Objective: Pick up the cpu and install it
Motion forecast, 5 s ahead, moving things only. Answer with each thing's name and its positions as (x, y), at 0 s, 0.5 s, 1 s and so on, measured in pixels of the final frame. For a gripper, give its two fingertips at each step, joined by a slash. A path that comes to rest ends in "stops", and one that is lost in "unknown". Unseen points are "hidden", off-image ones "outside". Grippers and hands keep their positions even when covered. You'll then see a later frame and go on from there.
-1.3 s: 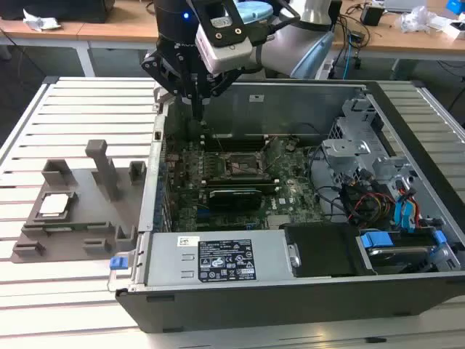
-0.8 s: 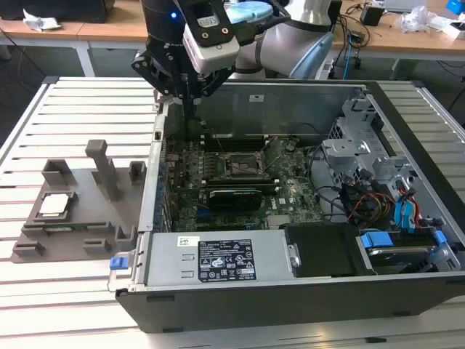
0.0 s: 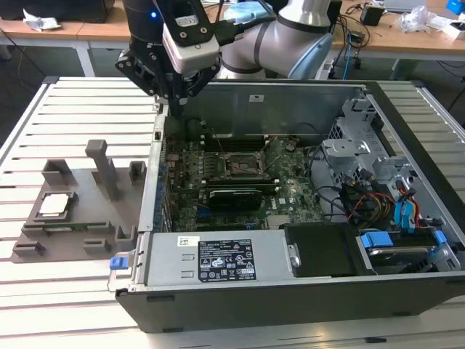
gripper: (178, 118)/(178, 118) (170, 118)/(170, 118) (166, 118)/(165, 118) (159, 118)/(159, 118) (155, 118)/(155, 118) (151, 118)/(151, 118) (147, 118)/(146, 118) (143, 118)/(143, 118) (140, 118)/(140, 118) (137, 118)/(137, 118) (135, 118)/(135, 118)

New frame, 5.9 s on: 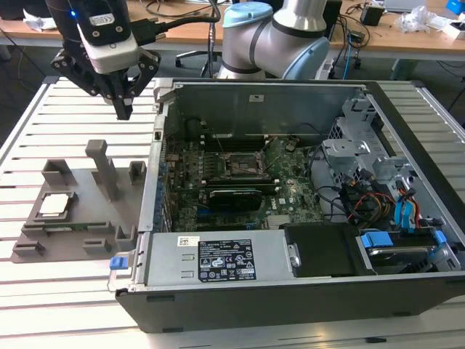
gripper: (126, 118)/(126, 118) (123, 118)/(123, 118) (123, 118)/(122, 118) (121, 118)/(121, 118) (120, 118)/(119, 118) (114, 118)/(113, 118) (106, 118)/(106, 118) (101, 118)/(101, 118) (96, 118)/(95, 118) (92, 118)/(91, 118) (89, 118)/(88, 118)

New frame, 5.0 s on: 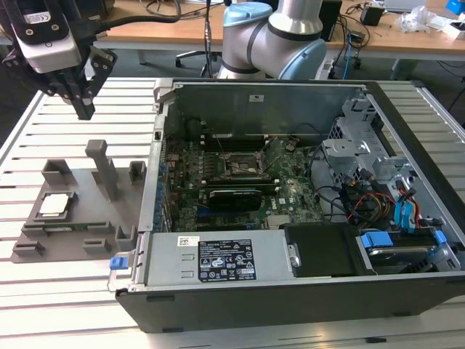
gripper: (89, 118)/(88, 118) (87, 118)/(87, 118) (87, 118)/(86, 118) (84, 118)/(84, 118) (81, 118)/(81, 118) (78, 118)/(77, 118) (75, 118)/(74, 118) (70, 118)/(70, 118) (62, 118)/(62, 118) (54, 118)/(54, 118) (49, 118)/(48, 118)

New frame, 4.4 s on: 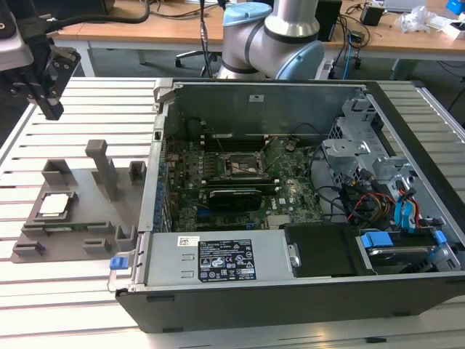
gripper: (56, 118)/(55, 118) (50, 118)/(50, 118) (45, 118)/(44, 118) (41, 118)/(41, 118) (32, 118)/(31, 118) (24, 119)/(23, 119) (16, 119)/(15, 119) (8, 119)/(7, 119) outside outside outside

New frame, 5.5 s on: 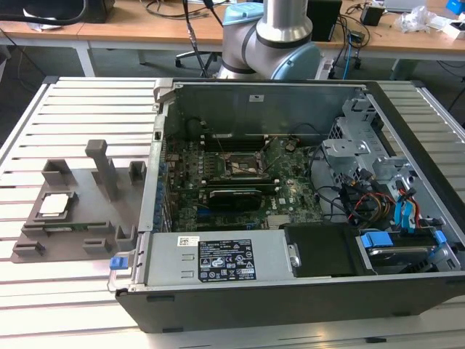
gripper: outside outside (1, 119)/outside (9, 120)/outside (9, 121)/outside (10, 122)/outside (11, 123)/outside (13, 124)/outside (15, 126)/outside (16, 128)/outside (17, 129)/outside

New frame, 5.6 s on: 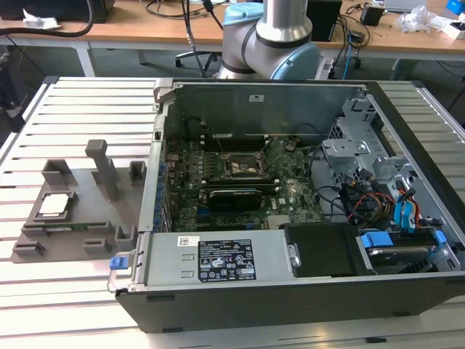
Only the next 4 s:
gripper: (19, 131)/outside (20, 133)/outside (22, 135)/outside (24, 137)/outside (26, 139)/outside (27, 141)/outside (28, 142)/outside stops

